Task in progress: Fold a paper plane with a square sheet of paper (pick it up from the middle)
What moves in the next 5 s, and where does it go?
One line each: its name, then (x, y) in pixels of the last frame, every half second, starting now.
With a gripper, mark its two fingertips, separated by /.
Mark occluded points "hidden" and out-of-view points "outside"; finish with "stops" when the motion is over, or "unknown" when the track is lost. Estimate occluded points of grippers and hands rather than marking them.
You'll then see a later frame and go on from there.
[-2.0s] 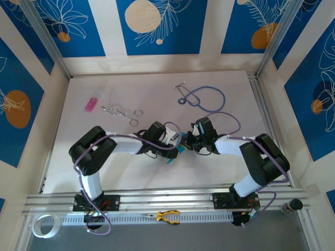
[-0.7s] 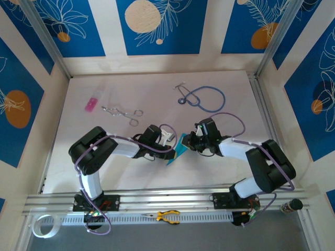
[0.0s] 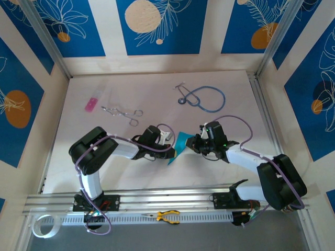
robot's left gripper: (176, 155)/(176, 155) (176, 155)/(176, 155) (176, 155)/(176, 155) (176, 156)/(176, 156) (176, 155)/(176, 155) (176, 155)/(176, 155) (176, 155)/(176, 155) (173, 160)/(173, 160) (172, 162)/(173, 162) (171, 167)/(171, 167) (170, 168)/(171, 168)
robot's right gripper: (186, 144)/(187, 144) (183, 145)/(184, 145) (182, 143)/(182, 143) (183, 140)/(184, 141) (184, 144)/(184, 144) (180, 142)/(180, 142) stops

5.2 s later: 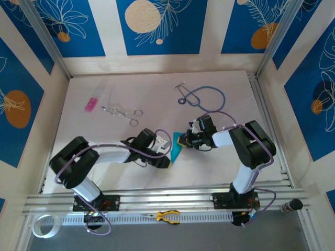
robot's left gripper: (168, 165)/(171, 166) (179, 150)/(179, 150) (180, 151)/(180, 151) (177, 157)/(177, 157) (174, 163)/(175, 163) (171, 170)/(171, 170) (174, 159)/(174, 159) (177, 151)/(178, 151) (175, 152)/(176, 152) (174, 157)/(175, 157) (174, 157)/(175, 158)
robot's right gripper: (179, 142)/(179, 142) (179, 142)/(179, 142) (179, 142)/(179, 142) (179, 142)/(179, 142) (179, 142)/(179, 142) (178, 142)/(179, 142) (178, 142)/(179, 142) (178, 142)/(179, 142) (180, 142)/(180, 142) (184, 136)/(185, 136) (180, 149)/(180, 149)

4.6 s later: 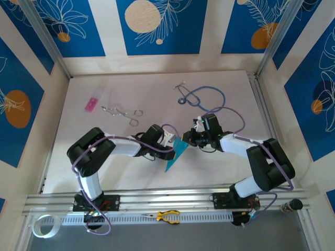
robot's left gripper: (174, 157)/(175, 157) (174, 157)/(175, 158) (174, 157)/(175, 158) (174, 157)/(175, 157) (174, 157)/(174, 157) (179, 150)/(179, 150) (183, 152)/(183, 152) (177, 158)/(178, 158) (167, 167)/(168, 167) (160, 172)/(160, 173) (166, 149)/(167, 149)
robot's right gripper: (182, 139)/(183, 139) (180, 149)/(181, 149) (191, 139)/(191, 139) (190, 135)/(190, 136) (184, 144)/(184, 144) (185, 143)/(185, 143) (185, 143)/(185, 143) (185, 144)/(185, 144) (185, 145)/(185, 145) (185, 143)/(185, 143) (181, 134)/(183, 135)

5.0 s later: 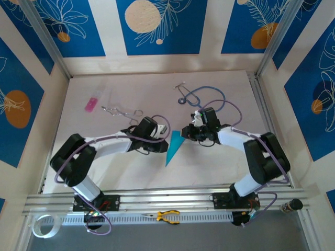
blue paper plane: (175, 144) (176, 144) (177, 144) (177, 144) (177, 144) (177, 144) (177, 144) (177, 144) (176, 144) (169, 142) (160, 139)
robot's left gripper: (166, 149)/(167, 149) (166, 151)/(169, 151) (165, 151)/(168, 151) (166, 150)/(170, 150) (166, 150)/(170, 150) (168, 150)/(173, 150) (169, 150)/(173, 150) (173, 149)/(176, 149) (174, 150)/(176, 149) (168, 142)/(168, 142) (157, 139)/(158, 139)
robot's right gripper: (182, 134)/(183, 135) (187, 145)/(188, 145) (185, 145)/(187, 146) (184, 147)/(186, 148) (182, 148)/(184, 149) (180, 149)/(182, 150) (179, 149)/(181, 150) (179, 148)/(180, 149) (179, 148)/(180, 149) (181, 143)/(183, 143) (184, 143)/(186, 144)

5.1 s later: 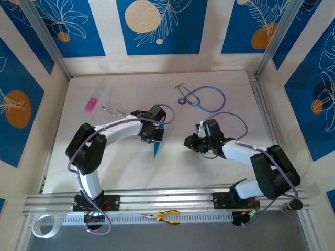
robot's left gripper: (157, 141)/(157, 141) (156, 143)/(157, 143) (156, 145)/(158, 145) (156, 145)/(159, 145) (156, 145)/(161, 145) (158, 146)/(163, 146) (158, 146)/(164, 145) (158, 145)/(163, 145) (157, 142)/(164, 142) (142, 124)/(155, 123) (93, 122)/(112, 120)
robot's right gripper: (184, 143)/(186, 144) (183, 144)/(184, 145) (183, 144)/(184, 145) (183, 145)/(185, 145) (187, 141)/(188, 142) (188, 140)/(189, 141) (188, 139)/(190, 140) (189, 139)/(191, 140) (192, 138)/(194, 139) (205, 121)/(213, 124) (216, 119)/(228, 119)

